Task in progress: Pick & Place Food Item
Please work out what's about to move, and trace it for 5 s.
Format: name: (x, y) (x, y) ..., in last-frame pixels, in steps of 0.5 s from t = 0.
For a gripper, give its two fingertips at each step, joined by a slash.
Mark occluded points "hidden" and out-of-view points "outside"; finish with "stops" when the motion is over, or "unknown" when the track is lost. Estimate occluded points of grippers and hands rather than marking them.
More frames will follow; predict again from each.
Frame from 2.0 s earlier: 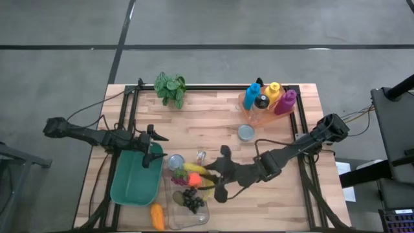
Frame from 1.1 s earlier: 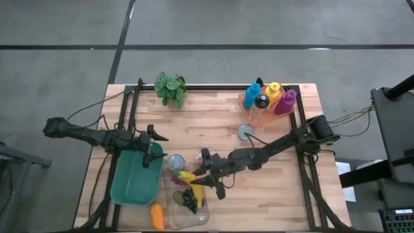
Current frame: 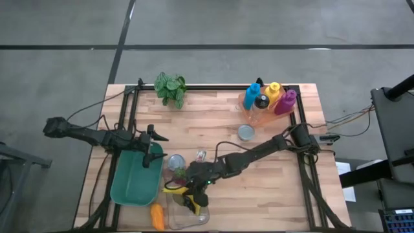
yellow banana: (184, 195) (184, 197) (185, 201) (188, 204) stops
robot's right gripper: (183, 194)/(183, 190) (183, 192)/(183, 188) (181, 194)/(181, 185) (180, 193)/(179, 183) (181, 186)/(181, 175) (191, 180)/(192, 169) (198, 171)/(202, 162) (199, 170)/(203, 162) (202, 166)/(206, 157) (226, 162)/(227, 151) (253, 148)/(253, 138)

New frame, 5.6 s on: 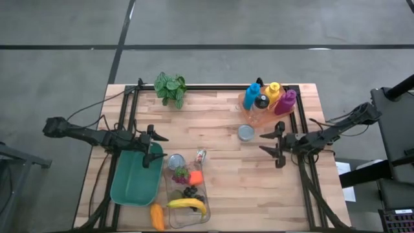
robot's left gripper: (169, 141)/(167, 155) (169, 141)/(167, 155) (169, 141)/(167, 155) (169, 141)/(167, 155) (169, 141)/(167, 155) (167, 138)/(166, 152) (163, 128)/(165, 143) (154, 140)/(164, 150) (143, 172)/(159, 175) (145, 204)/(161, 202) (144, 220)/(160, 215)

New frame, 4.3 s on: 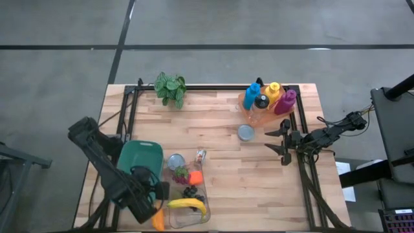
green plastic bin: (137, 173) (137, 173) (137, 173) (138, 173) (138, 174) (140, 174) (142, 173) (142, 173) (142, 173) (142, 173) (143, 165)
robot's left gripper: (146, 189)/(162, 190) (144, 219)/(161, 216) (148, 230)/(165, 224) (146, 224)/(162, 218) (149, 226)/(164, 220) (149, 226)/(165, 220) (143, 217)/(158, 212) (128, 186)/(144, 182) (126, 211)/(142, 204) (125, 212)/(139, 202) (126, 195)/(138, 185)

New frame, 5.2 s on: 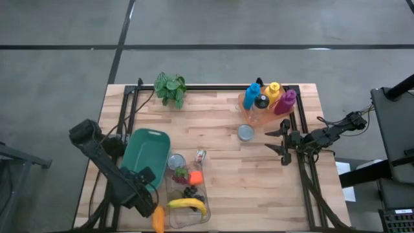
orange papaya: (158, 219) (158, 219) (158, 219) (158, 219) (159, 219) (159, 219) (160, 219) (159, 216) (161, 209) (172, 187) (184, 180)
robot's left gripper: (127, 188)/(139, 179) (126, 185)/(141, 178) (141, 208)/(156, 203) (150, 220)/(165, 217) (150, 217)/(164, 215) (151, 217)/(165, 214) (153, 217)/(163, 215) (153, 217)/(162, 216) (149, 215)/(159, 213) (163, 181)/(171, 182) (188, 172)/(196, 175)

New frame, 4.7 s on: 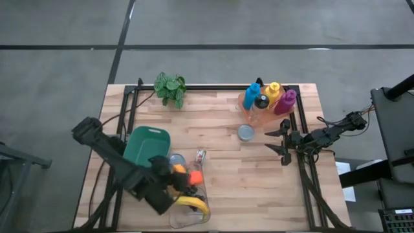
orange papaya: (176, 179) (190, 181) (194, 185) (194, 189) stops
robot's left gripper: (174, 173)/(182, 175) (191, 175)/(199, 178) (189, 182)/(197, 183) (185, 183)/(199, 185) (186, 177)/(200, 180) (185, 150)/(198, 158) (187, 137)/(200, 146) (188, 146)/(202, 153) (192, 148)/(205, 155) (194, 152)/(207, 159) (195, 154)/(205, 160)

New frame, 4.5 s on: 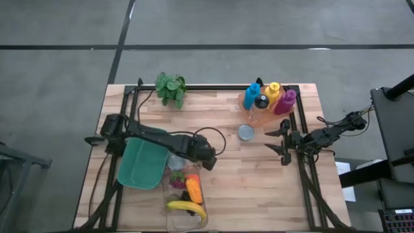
small silver food tin: (200, 159) (199, 159) (199, 159) (199, 159) hidden hidden hidden (152, 155) stops
robot's left gripper: (194, 152)/(207, 159) (195, 154)/(205, 160) (198, 155)/(202, 158) (198, 155)/(203, 158) (189, 140)/(195, 143) (165, 134)/(172, 136) (151, 145)/(157, 145) (149, 151)/(155, 151) (148, 152)/(157, 151) stops

